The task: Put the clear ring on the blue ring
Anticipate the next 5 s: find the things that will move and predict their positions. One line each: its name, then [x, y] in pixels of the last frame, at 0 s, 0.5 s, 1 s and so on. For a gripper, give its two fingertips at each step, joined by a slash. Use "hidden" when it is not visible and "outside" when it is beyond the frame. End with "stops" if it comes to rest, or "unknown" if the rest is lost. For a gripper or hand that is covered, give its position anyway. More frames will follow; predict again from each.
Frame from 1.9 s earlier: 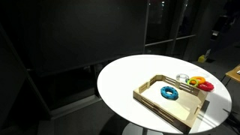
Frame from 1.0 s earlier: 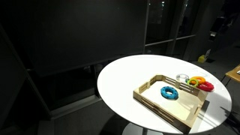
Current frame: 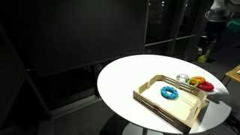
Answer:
gripper: [210, 51]/[201, 55] [209, 56]/[199, 60] [208, 56]/[198, 60] [204, 60]/[194, 64] [198, 65]/[188, 69] [194, 69]/[185, 73] [192, 72]/[183, 76] [190, 74]/[182, 77] [189, 75]/[181, 78] [187, 75]/[182, 77] [185, 76]/[182, 77]

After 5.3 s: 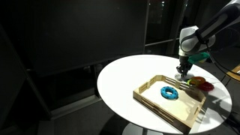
clear ring: [181, 77] [181, 71] [181, 68] [181, 66] [182, 64] [180, 65] [175, 67] [171, 71] [171, 76] [171, 81] [171, 86]
gripper: [185, 76]/[183, 77] [185, 73]/[182, 74] [186, 66]/[183, 67] [187, 63]/[184, 64] [187, 64]/[184, 65] [186, 65]/[183, 66] [179, 66]/[176, 67] [174, 70]/[172, 71] [174, 76]/[172, 77] [172, 80]/[171, 82] [174, 83]/[172, 85]

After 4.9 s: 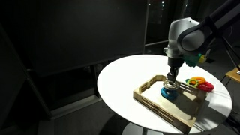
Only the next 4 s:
gripper: [173, 83]/[172, 85] [174, 85]/[173, 87] [173, 86]/[172, 88] [174, 83]/[170, 89] [177, 76]/[173, 82] [183, 67]/[178, 73] [192, 56]/[188, 62] [200, 43]/[195, 47] [203, 36]/[197, 40]

